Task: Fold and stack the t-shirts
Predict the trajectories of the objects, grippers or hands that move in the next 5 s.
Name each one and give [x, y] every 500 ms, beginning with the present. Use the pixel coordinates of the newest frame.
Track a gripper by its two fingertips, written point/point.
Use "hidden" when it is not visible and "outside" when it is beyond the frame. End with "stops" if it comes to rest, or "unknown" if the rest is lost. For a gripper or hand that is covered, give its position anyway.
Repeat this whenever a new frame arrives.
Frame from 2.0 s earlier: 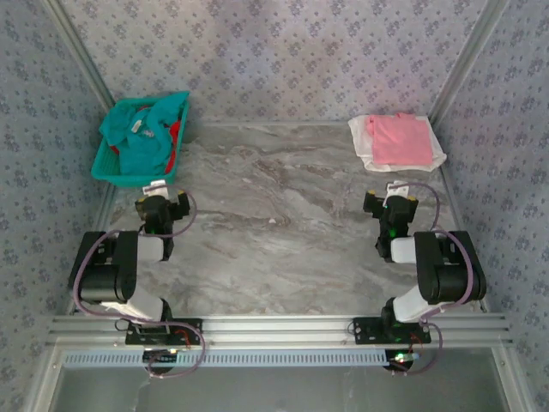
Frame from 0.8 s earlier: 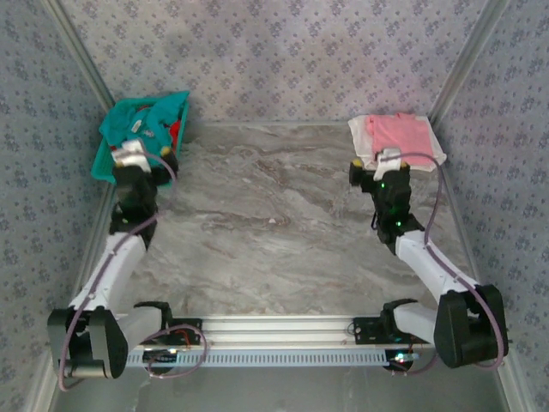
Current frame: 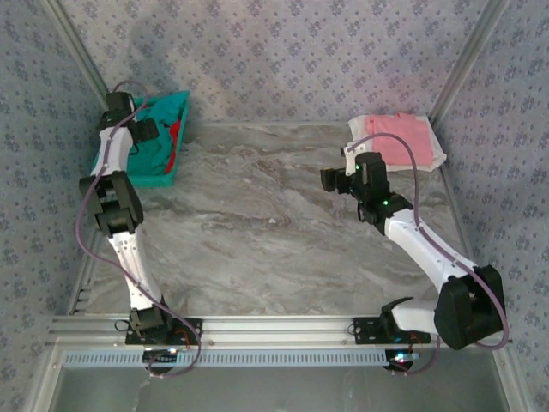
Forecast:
teal t-shirt: [143, 133] [143, 133] [149, 129] [178, 144] [236, 196] [256, 223] [256, 225] [255, 222] [255, 217] [252, 208] [249, 195]
robot's left gripper: [124, 139]/[149, 132] [140, 143]/[143, 142] [122, 116]/[122, 116] [164, 68]/[164, 68] [212, 102]/[222, 103] [204, 176]/[227, 174] [221, 236]/[237, 233] [232, 239]/[232, 239] [215, 209]/[215, 209] [198, 174]/[198, 174] [169, 126]/[169, 126]
robot's right gripper: [327, 170]/[355, 164] [329, 169]/[358, 163] [329, 169]/[358, 162] [329, 166]/[359, 160] [332, 160]/[362, 156] [324, 178]/[350, 175] [295, 219]/[312, 216] [299, 232]/[303, 231] [302, 210]/[303, 209] [315, 186]/[316, 186] [312, 187]/[313, 186]

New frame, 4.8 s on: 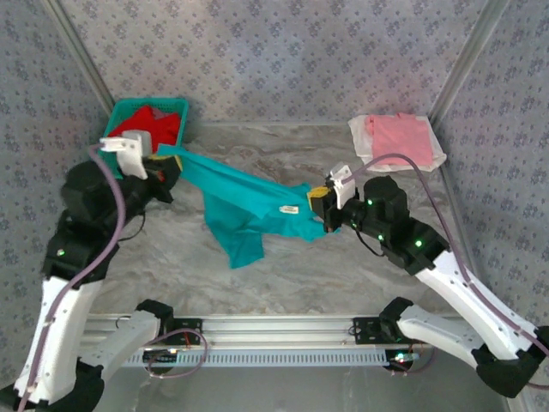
teal t-shirt: [246, 201] [253, 187] [290, 209] [305, 218] [305, 218] [305, 218] [305, 218] [298, 217] [290, 217] [281, 218] [277, 212]
robot's left gripper: [177, 154]/[177, 154] [241, 70]/[245, 70] [229, 100]/[254, 103] [214, 174]/[240, 173] [230, 195]/[249, 192] [234, 199]/[249, 197] [236, 195]/[236, 195] [215, 194]/[215, 194] [211, 194]/[211, 194] [198, 194]/[198, 194] [191, 174]/[193, 173]
robot's right gripper: [310, 195]/[310, 194] [334, 164]/[336, 164] [349, 171]/[362, 174] [328, 176]/[341, 177] [323, 177]/[337, 176] [331, 188]/[343, 187] [342, 185]/[342, 185] [338, 179]/[351, 177] [327, 190]/[334, 189] [337, 180]/[338, 180] [356, 148]/[363, 149]

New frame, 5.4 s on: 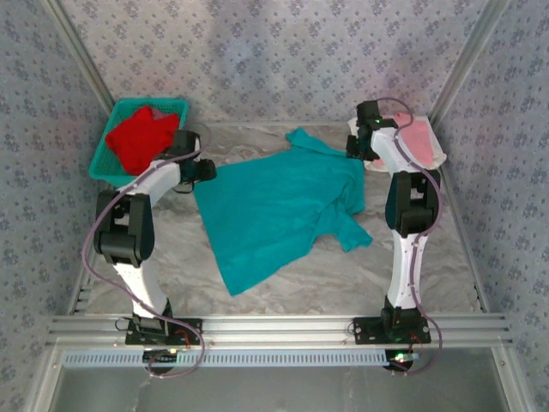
robot's left gripper: [198, 175]/[211, 172] [240, 189]/[251, 187] [228, 208]/[238, 204] [217, 200]/[227, 196] [225, 201]/[236, 199] [221, 201]/[231, 199] [219, 202]/[229, 200] [217, 202]/[227, 200] [209, 200]/[222, 197] [208, 188]/[220, 185] [218, 180]/[229, 177]
robot's right gripper: [352, 154]/[362, 156] [320, 156]/[329, 156] [329, 182]/[337, 183] [333, 197]/[342, 199] [301, 149]/[312, 146] [299, 153]/[306, 150] [306, 146]/[307, 145] [331, 128]/[333, 127] [333, 129]/[339, 128] [323, 172]/[324, 172] [334, 174]/[334, 175]

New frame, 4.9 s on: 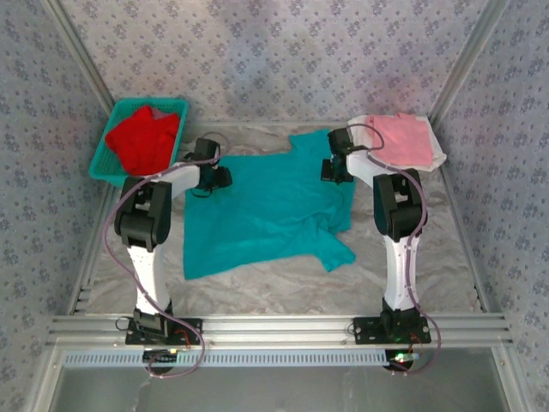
teal t-shirt: [270, 203] [275, 193] [279, 185] [280, 185] [280, 185] [282, 186] [285, 189] stops
robot's left gripper: [216, 184]/[227, 181] [227, 159]/[238, 156] [204, 169]/[219, 165] [191, 246]/[206, 239] [192, 249]/[202, 244] [190, 245]/[190, 245] [188, 244]/[188, 244] [189, 243]/[189, 243] [184, 241]/[194, 236] [189, 242]/[191, 241] [198, 235]/[198, 235]
robot's right gripper: [332, 177]/[333, 177] [343, 156]/[345, 156] [339, 169]/[350, 172] [355, 221]/[367, 226] [349, 234]/[349, 234] [350, 233]/[350, 233] [345, 239]/[355, 242] [354, 253]/[363, 257] [348, 255]/[358, 259] stops

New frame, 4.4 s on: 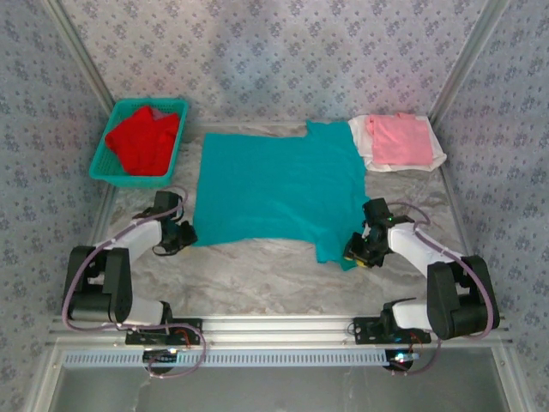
teal t-shirt: [286, 190] [286, 190] [286, 190] [286, 190] [286, 190] [283, 191] [282, 200] [281, 201] [280, 196] [278, 189] [277, 184]
robot's left gripper: [188, 243]/[193, 240] [200, 236]/[200, 236] [193, 234]/[193, 234] [191, 234]/[191, 234] [188, 234]/[188, 234] [185, 236]/[185, 236] [179, 243]/[179, 243] [180, 244]/[180, 244] [179, 209]/[179, 209] [179, 204]/[179, 204] [180, 197]/[181, 196]
robot's right gripper: [347, 257]/[356, 261] [347, 256]/[355, 260] [349, 256]/[356, 260] [349, 258]/[351, 259] [353, 260]/[360, 264] [356, 259]/[357, 260] [370, 258]/[371, 259] [372, 253]/[372, 253] [371, 213]/[371, 213] [368, 198]/[368, 198] [363, 181]/[364, 181]

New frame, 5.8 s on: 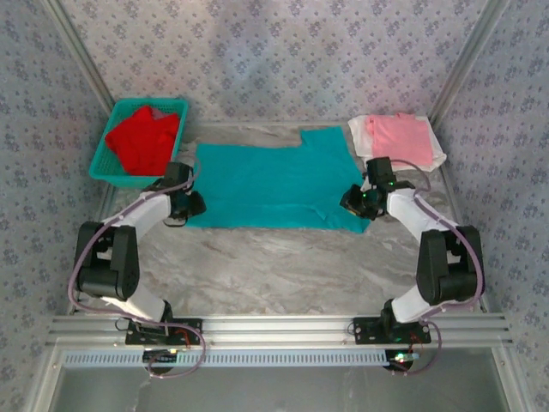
teal t-shirt: [277, 184] [277, 184] [277, 184] [277, 184] [276, 184] [276, 184] [274, 187] [280, 197] stops
robot's left gripper: [193, 210]/[200, 207] [195, 220]/[201, 217] [196, 220]/[201, 218] [196, 220]/[200, 218] [194, 221]/[200, 219] [190, 225]/[196, 222] [189, 230]/[195, 227] [190, 235]/[197, 231] [204, 212]/[210, 209] [205, 195]/[211, 193] [209, 188]/[215, 185]
robot's right gripper: [342, 204]/[348, 208] [333, 211]/[340, 215] [329, 205]/[335, 209] [330, 187]/[330, 187] [320, 164]/[327, 169] [335, 202]/[336, 203] [344, 221]/[345, 222] [348, 224]/[352, 226] [318, 198]/[321, 200] [305, 189]/[307, 190] [332, 176]/[335, 178]

